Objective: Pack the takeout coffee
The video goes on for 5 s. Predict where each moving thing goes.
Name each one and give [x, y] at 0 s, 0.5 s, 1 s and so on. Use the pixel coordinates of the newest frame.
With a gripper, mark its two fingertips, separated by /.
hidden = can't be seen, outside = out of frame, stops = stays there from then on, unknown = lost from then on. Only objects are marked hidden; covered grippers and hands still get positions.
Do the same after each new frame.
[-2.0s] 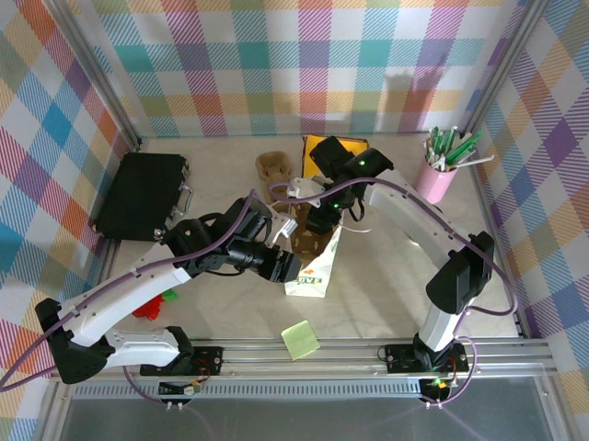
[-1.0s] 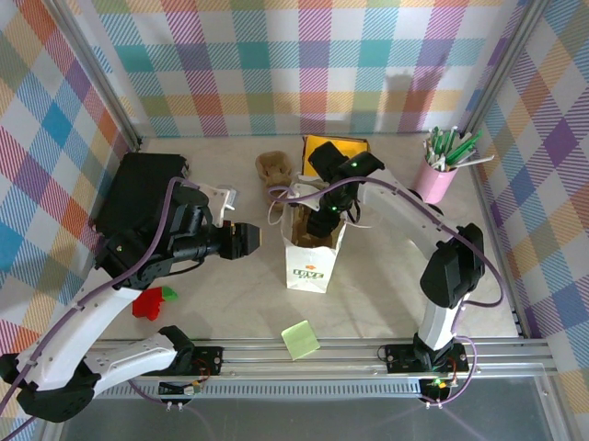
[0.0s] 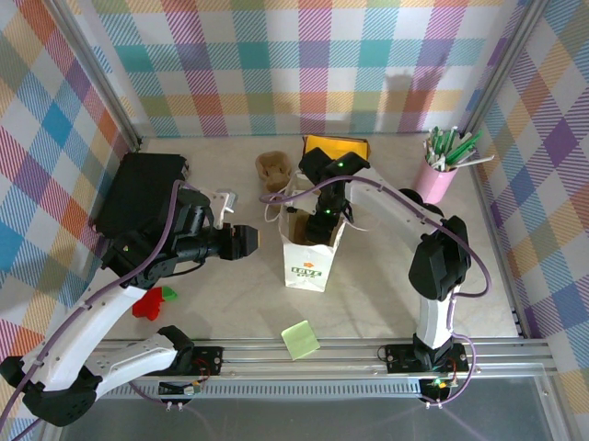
robot's left gripper: [240, 234]/[257, 236] [240, 232]/[258, 234] [259, 189]/[276, 190] [309, 189]/[324, 192] [315, 202]/[324, 203] [311, 220]/[317, 221] [311, 233]/[315, 233] [312, 241]/[316, 241] [310, 246]/[313, 246] [308, 249]/[310, 249] [309, 253]/[310, 253]
robot's right gripper: [315, 239]/[320, 221] [305, 219]/[315, 196] [321, 179]/[343, 168] [344, 192]/[365, 198] [342, 197]/[361, 204] [339, 201]/[357, 209] [339, 204]/[356, 211] [339, 210]/[356, 217] [343, 209]/[358, 216] [345, 207]/[361, 214] [347, 206]/[363, 212]

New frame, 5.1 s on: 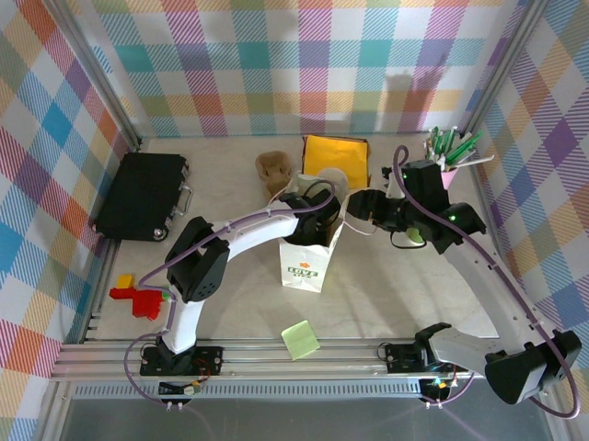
white paper bag: [310, 234] [307, 232] [305, 232] [304, 232] [306, 232] [304, 231] [302, 231] stops
robot's left gripper: [309, 253]/[310, 253] [310, 253]/[311, 253] [311, 253]/[312, 253] [312, 253]/[313, 253] [308, 250]/[309, 250] [307, 237]/[309, 237] [307, 223]/[309, 223] [307, 211]/[309, 211] [304, 186]/[308, 186] [258, 182]/[278, 180] [270, 199]/[277, 199]
robot's right gripper: [348, 206]/[363, 212] [349, 204]/[365, 210] [350, 204]/[365, 210] [349, 204]/[366, 210] [348, 205]/[365, 212] [348, 206]/[365, 213] [348, 205]/[366, 212] [348, 205]/[365, 212] [347, 195]/[367, 203] [356, 181]/[376, 188] [377, 191]/[402, 200]

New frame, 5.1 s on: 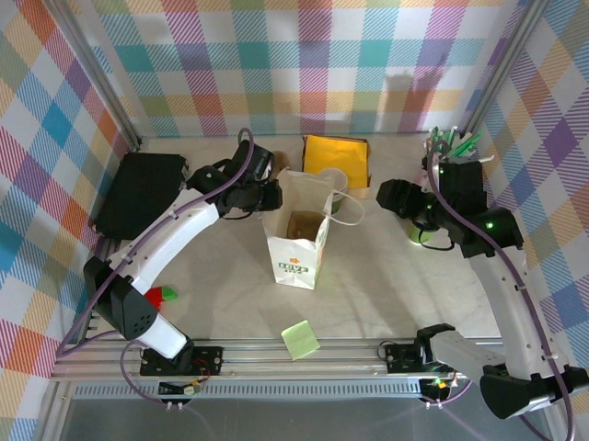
white paper bag: [297, 229] [300, 228] [304, 229] [306, 230] stops
robot's left gripper: [272, 199]/[276, 199] [273, 200]/[274, 199] [278, 205]/[279, 204] [274, 206]/[283, 201] [268, 203]/[282, 197] [280, 227]/[296, 220] [293, 230]/[307, 222] [268, 214]/[286, 208] [251, 211]/[270, 207] stops
robot's right gripper: [383, 192]/[409, 202] [414, 197]/[444, 210] [421, 202]/[451, 216] [413, 210]/[445, 221] [419, 209]/[449, 221] [419, 210]/[448, 223] [418, 209]/[448, 222] [417, 209]/[445, 222] [416, 212]/[441, 223] [418, 213]/[444, 223] [419, 210]/[445, 220]

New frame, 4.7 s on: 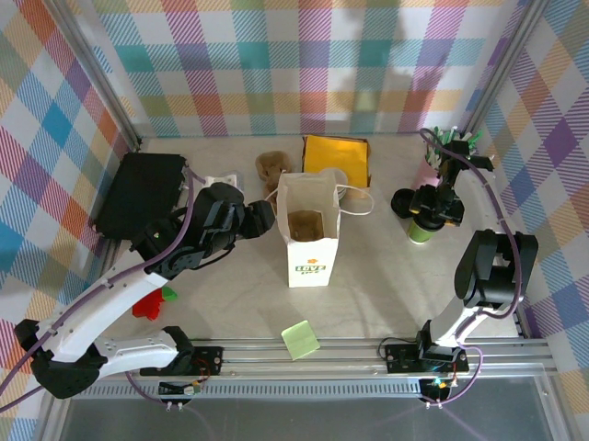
green coffee cup with black lid: [423, 225] [424, 225] [424, 225] [397, 227] [380, 230] [378, 232] [380, 231] [382, 228] [387, 198] [367, 172] [333, 174]
robot's left gripper: [248, 213]/[268, 209] [249, 215]/[268, 211] [249, 217]/[268, 213] [248, 217]/[267, 213] [248, 217]/[267, 213] [248, 217]/[267, 213] [248, 217]/[267, 213] [248, 217]/[267, 213] [250, 221]/[267, 218] [252, 227]/[268, 224] [256, 228]/[271, 226]
robot's right gripper: [419, 212]/[445, 221] [419, 211]/[444, 220] [417, 212]/[441, 221] [392, 215]/[415, 219] [369, 223]/[394, 224] [368, 224]/[394, 224] [368, 224]/[392, 225] [373, 219]/[396, 219] [385, 188]/[412, 188] [365, 156]/[392, 156] [328, 167]/[355, 163]

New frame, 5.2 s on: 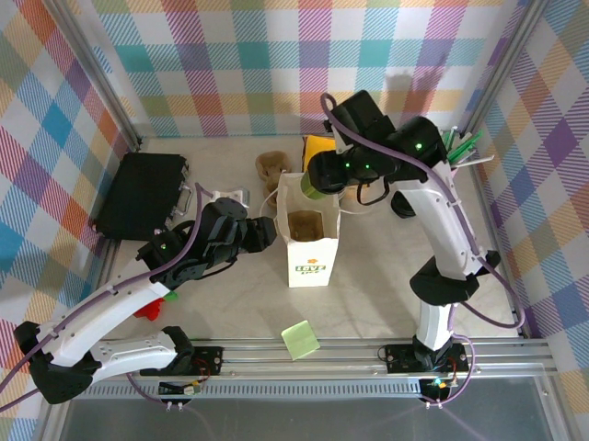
green coffee cup with black lid: [319, 181] [313, 204] [316, 222] [317, 226] [316, 230] [317, 232] [318, 235] stops
robot's left gripper: [257, 229]/[272, 226] [280, 241]/[294, 240] [290, 244]/[303, 244] [264, 239]/[279, 240] [261, 239]/[276, 240] [260, 238]/[275, 240] [259, 238]/[274, 240] [259, 238]/[274, 240] [259, 238]/[274, 240] [260, 239]/[275, 240] [274, 246]/[288, 248]
robot's right gripper: [317, 175]/[344, 170] [306, 199]/[332, 192] [309, 213]/[334, 206] [309, 218]/[333, 212] [304, 223]/[328, 217] [308, 228]/[332, 222] [309, 231]/[333, 226] [312, 237]/[335, 231] [310, 233]/[333, 228] [308, 232]/[331, 227] [309, 238]/[332, 234]

